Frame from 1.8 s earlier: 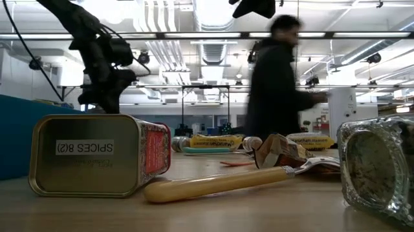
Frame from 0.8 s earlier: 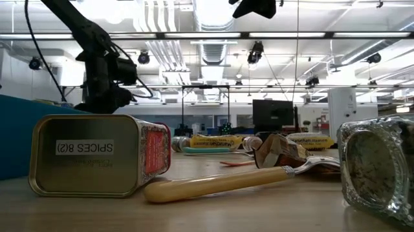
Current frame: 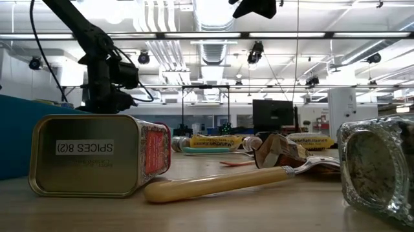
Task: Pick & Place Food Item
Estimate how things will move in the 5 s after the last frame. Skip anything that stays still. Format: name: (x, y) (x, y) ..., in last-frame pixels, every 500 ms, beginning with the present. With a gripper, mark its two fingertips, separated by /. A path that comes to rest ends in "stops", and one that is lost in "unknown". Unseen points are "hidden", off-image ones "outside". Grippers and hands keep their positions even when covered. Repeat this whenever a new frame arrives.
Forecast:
robot's left gripper: (103, 139)/(104, 139) (102, 139)/(102, 139) (98, 140)/(103, 139) (100, 139)/(104, 138) (96, 140)/(105, 137) (96, 132)/(109, 128) (129, 95)/(141, 84) (134, 82)/(144, 65) (118, 83)/(130, 65) stops
robot's right gripper: (231, 4)/(235, 16) (231, 3)/(235, 16) (231, 3)/(235, 16) (231, 3)/(235, 16) (231, 3)/(235, 16) (231, 3)/(235, 16) (244, 37)/(250, 45) (235, 79)/(240, 85) (227, 98)/(234, 102) (224, 123)/(235, 127) (228, 125)/(239, 129)

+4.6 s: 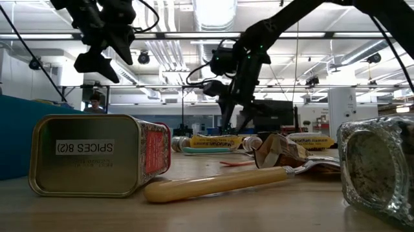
yellow ramen packet: (216, 143) (213, 143) (214, 134) (221, 113) (228, 92) (229, 75) (221, 66) (212, 57) (209, 50) (208, 49) (204, 48)
robot's left gripper: (117, 82)/(130, 65) (117, 83)/(130, 65) (117, 82)/(130, 65) (117, 82)/(130, 65) (154, 59)/(162, 37) (177, 30)/(183, 14) (186, 25)/(192, 13) (199, 22)/(206, 10) (203, 23)/(210, 13) (206, 19)/(207, 16) (203, 17)/(204, 17)
robot's right gripper: (223, 128)/(234, 132) (235, 134)/(246, 137) (221, 138)/(230, 145) (226, 133)/(226, 133) (228, 72)/(228, 72) (224, 50)/(224, 50) (214, 36)/(214, 36) (210, 28)/(210, 28) (208, 21)/(208, 21) (207, 15)/(207, 15) (206, 14)/(206, 14)

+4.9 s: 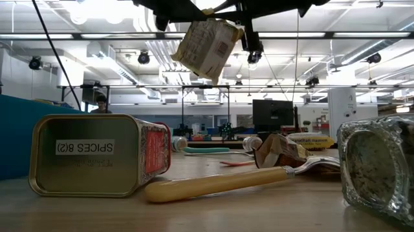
yellow ramen packet: (207, 49) (193, 45) (134, 40) (66, 37) (19, 39) (12, 76) (5, 114) hidden hidden hidden hidden
robot's left gripper: (206, 17)/(206, 17) (190, 16)/(190, 16) (153, 6)/(153, 6) (81, 4)/(81, 4) (32, 14)/(32, 14) (8, 62)/(8, 62) outside (13, 101)/(6, 95) (17, 104)/(1, 91) (42, 94)/(29, 79) (92, 63)/(95, 42)
robot's right gripper: (206, 15)/(206, 15) (204, 3)/(204, 5) outside/(205, 8) outside/(207, 21) outside/(208, 25) outside/(208, 27) (204, 0)/(209, 30) (204, 1)/(209, 30) (204, 1)/(209, 30) (204, 1)/(209, 30) (241, 58)/(259, 73)

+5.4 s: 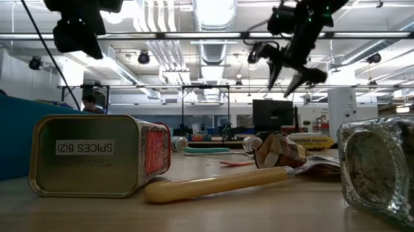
small clear spice jar: (252, 144) (252, 144) (252, 144) (252, 144) (252, 144) (252, 144) (252, 144) (251, 143) (249, 133) (231, 106) (201, 47)
robot's left gripper: (100, 58)/(103, 34) (101, 58)/(103, 35) (103, 59)/(104, 36) (103, 59)/(105, 36) (118, 59)/(122, 37) (116, 58)/(122, 36) (116, 59)/(121, 36) (115, 58)/(120, 35) (114, 58)/(120, 35) (129, 63)/(144, 46) (152, 42)/(166, 34)
robot's right gripper: (267, 88)/(281, 95) (294, 120)/(311, 124) (294, 126)/(321, 133) (300, 120)/(327, 125) (266, 107)/(290, 116) (241, 123)/(264, 126) (242, 139)/(266, 140) (243, 143)/(254, 144) (241, 132)/(252, 134) (225, 106)/(235, 111) (196, 45)/(203, 55)

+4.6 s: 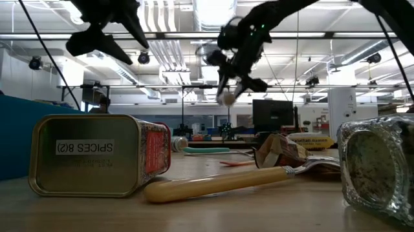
small clear spice jar: (226, 99) (195, 34) (184, 5) hidden hidden hidden hidden hidden hidden hidden hidden
robot's left gripper: (134, 63)/(149, 48) (153, 37)/(167, 32) (163, 22)/(178, 16) outside outside outside outside outside outside outside outside
robot's right gripper: (220, 97)/(230, 103) (193, 31)/(198, 42) outside/(186, 10) outside/(182, 3) outside outside outside outside outside outside outside

